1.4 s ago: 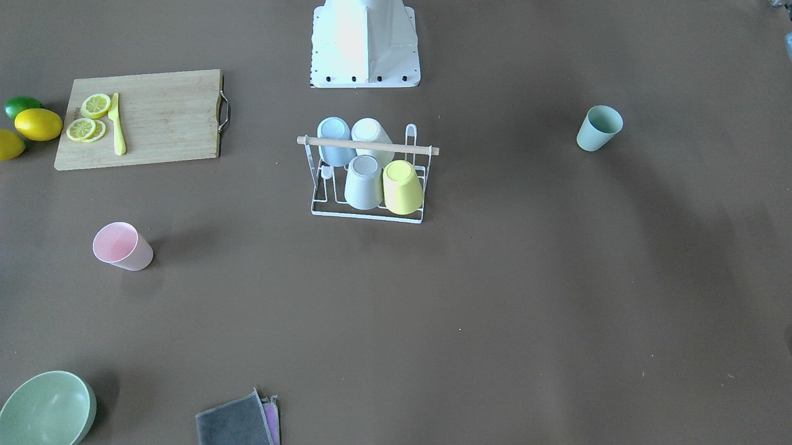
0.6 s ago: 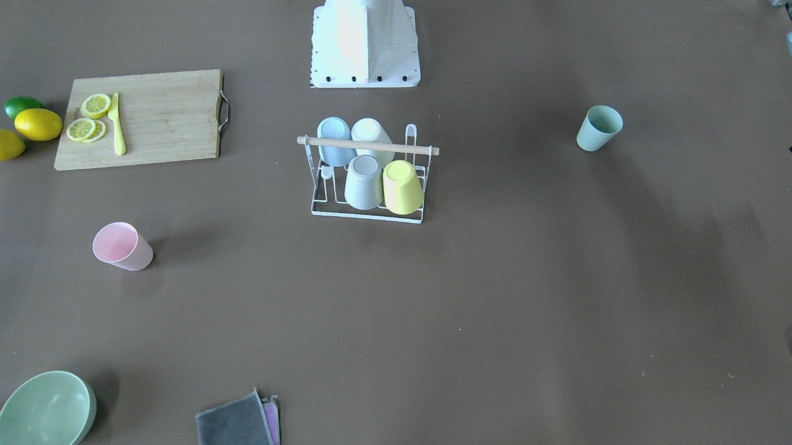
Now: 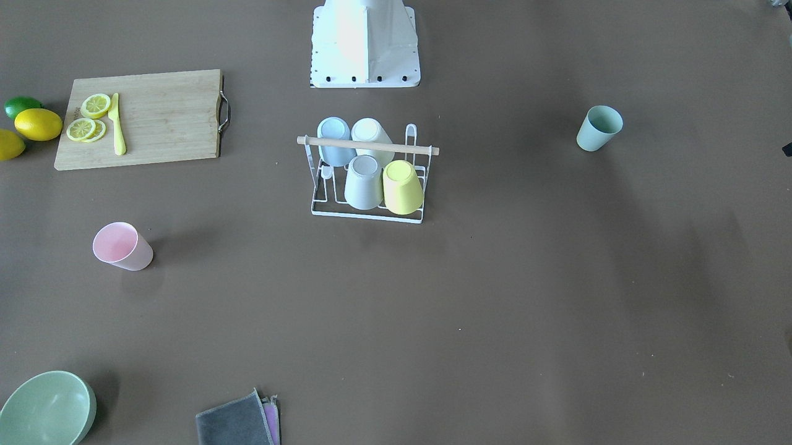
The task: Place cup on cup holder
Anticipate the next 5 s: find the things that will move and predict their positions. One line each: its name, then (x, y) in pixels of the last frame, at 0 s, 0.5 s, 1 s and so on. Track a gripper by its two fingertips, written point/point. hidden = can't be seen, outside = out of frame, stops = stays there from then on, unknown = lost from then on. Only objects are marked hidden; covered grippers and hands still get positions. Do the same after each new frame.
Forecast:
robot's left gripper: outside/(785, 153) outside/(786, 153) outside/(786, 154) outside/(787, 157) outside/(785, 165) outside/(753, 183) (732, 206)/(687, 199) (696, 212)/(648, 207) (681, 214)/(633, 209) (678, 215)/(631, 204) (674, 229)/(627, 215)
robot's right gripper: outside outside outside outside outside (88, 228)/(26, 235) (135, 254)/(79, 264) (138, 280)/(83, 297) (141, 293)/(86, 309) (153, 279)/(101, 294) (154, 260)/(105, 276)

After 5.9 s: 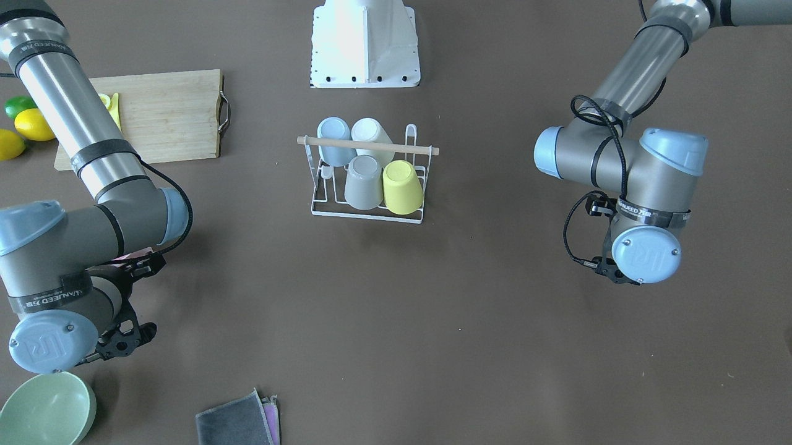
robot's left gripper: (652, 210)/(605, 199) (644, 198)/(598, 186) (641, 196)/(598, 179) (634, 193)/(592, 176) (624, 184)/(584, 166) (615, 178)/(577, 157) (617, 173)/(581, 150) (620, 164)/(584, 142) (617, 159)/(581, 139) (623, 152)/(588, 132) (623, 149)/(588, 129)

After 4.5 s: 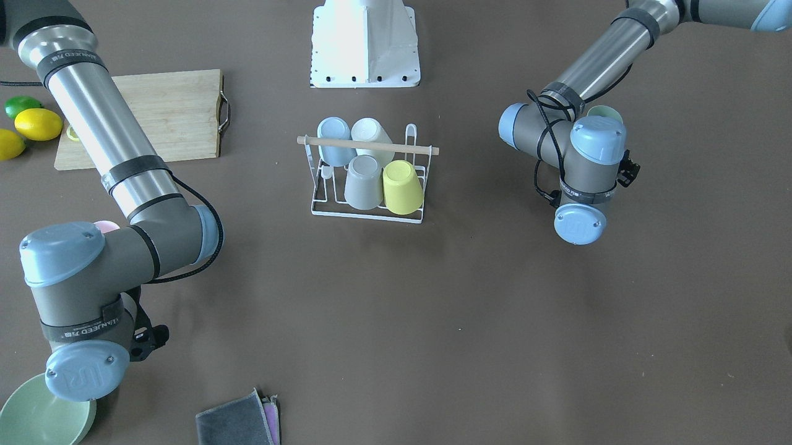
pink cup: (115, 246) (124, 236) (134, 225) (143, 215) (144, 208) (145, 202) (142, 199) (136, 199) (129, 200) stops
robot's left gripper: (623, 152)/(588, 132) (623, 149)/(588, 129) (625, 143)/(591, 123) (621, 140)/(587, 119) (618, 136)/(586, 116) (621, 130)/(588, 111) (619, 126)/(589, 108) (616, 122)/(590, 106) (616, 117)/(593, 103) (638, 134)/(613, 120) (669, 169)/(642, 153)
robot's right gripper: (140, 251)/(105, 265) (141, 247)/(103, 264) (152, 244)/(112, 263) (172, 224)/(132, 245) (179, 203)/(137, 224) (177, 202)/(134, 223) (174, 201)/(130, 221) (168, 200)/(125, 221) (164, 199)/(120, 220) (162, 207)/(119, 229) (162, 207)/(119, 229)

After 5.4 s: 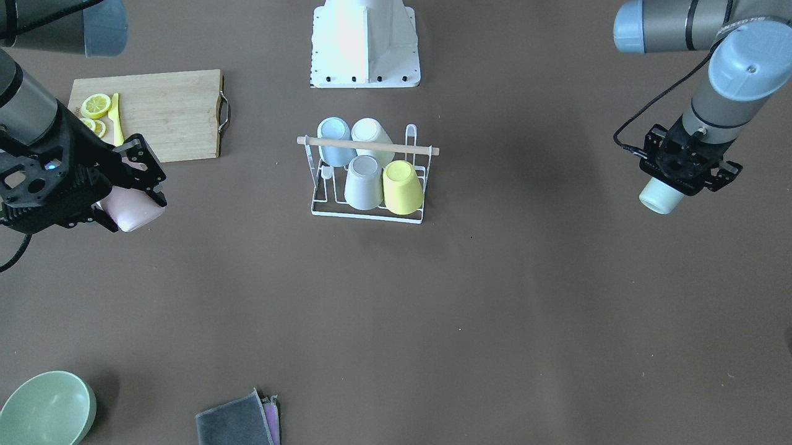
pink cup: (129, 204) (130, 204) (129, 204) (127, 204) (126, 205) (124, 209) (144, 209) (161, 208) (169, 205) (177, 202) (180, 198)
mint green cup: (666, 189) (669, 189) (652, 173) (633, 154) (598, 126) (537, 81) (513, 75) (489, 76) (462, 92) (435, 107) (427, 108)
robot's left gripper: (689, 187)/(657, 169) (693, 199)/(657, 179) (688, 183)/(647, 163) (664, 164)/(622, 143) (599, 142)/(564, 122) (551, 98)/(522, 78) (522, 82)/(495, 60) (500, 100)/(474, 76) (469, 117)/(446, 93) (443, 129)/(422, 105) (425, 115)/(408, 91)
robot's right gripper: (164, 205)/(120, 227) (165, 204)/(121, 227) (166, 206)/(123, 229) (165, 206)/(122, 229) (160, 207)/(115, 230) (160, 214)/(116, 237) (187, 215)/(144, 240) (195, 217)/(152, 243) (201, 211)/(158, 239) (214, 207)/(171, 238) (225, 203)/(182, 235)

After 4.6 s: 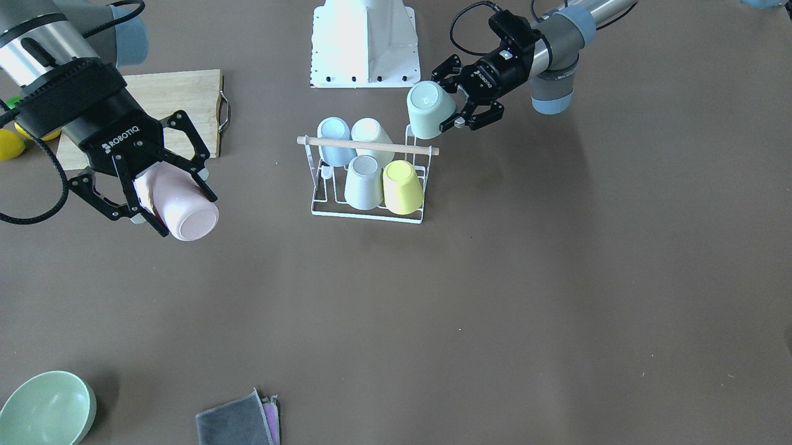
pink cup: (178, 201) (181, 197) (183, 192) (208, 185) (257, 176) (288, 167) (304, 158) (319, 148) (324, 161) (327, 173) (331, 169)
mint green cup: (429, 110) (427, 107) (424, 104) (422, 105) (420, 111) (420, 114) (420, 116) (420, 117) (416, 130) (412, 141) (412, 140)
robot's left gripper: (439, 127)/(419, 103) (425, 114)/(407, 91) (429, 116)/(411, 94) (433, 125)/(414, 102) (429, 129)/(410, 106) (428, 132)/(408, 109) (428, 133)/(407, 109) (429, 134)/(408, 110) (428, 135)/(405, 109) (433, 136)/(405, 105) (461, 126)/(428, 94)
robot's right gripper: (217, 206)/(174, 237) (226, 203)/(182, 234) (218, 195)/(173, 228) (247, 186)/(205, 218) (305, 173)/(270, 204) (339, 149)/(314, 184) (355, 121)/(339, 157) (350, 129)/(335, 165) (346, 153)/(327, 189) (350, 167)/(331, 201) (355, 161)/(337, 195)

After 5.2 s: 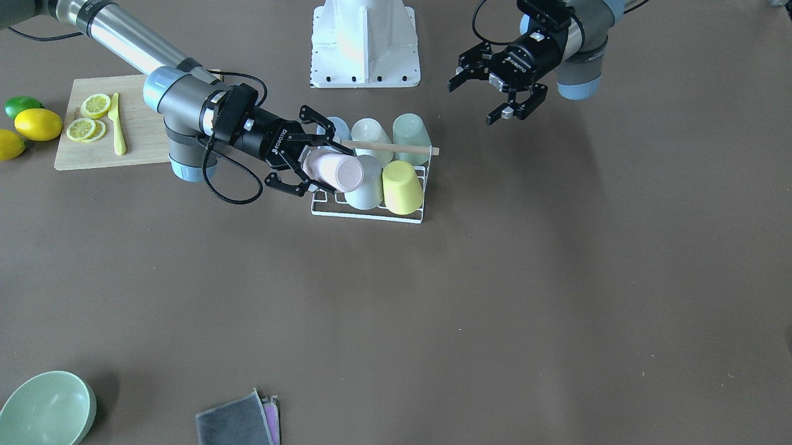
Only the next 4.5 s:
pink cup: (333, 168) (331, 165) (328, 162) (326, 164) (323, 182) stops
robot's left gripper: (484, 121)/(448, 90) (570, 146)/(519, 128) (623, 182)/(565, 172) (638, 203)/(583, 190) (691, 213)/(634, 201) (760, 204)/(702, 198) outside/(791, 175) outside outside outside
robot's right gripper: (355, 160)/(338, 194) (354, 155)/(338, 188) (350, 152)/(335, 186) (346, 150)/(332, 184) (343, 143)/(322, 192) (317, 200)/(283, 248) (281, 273)/(229, 311) (231, 291)/(169, 314) (158, 273)/(94, 279) (82, 246)/(18, 242)

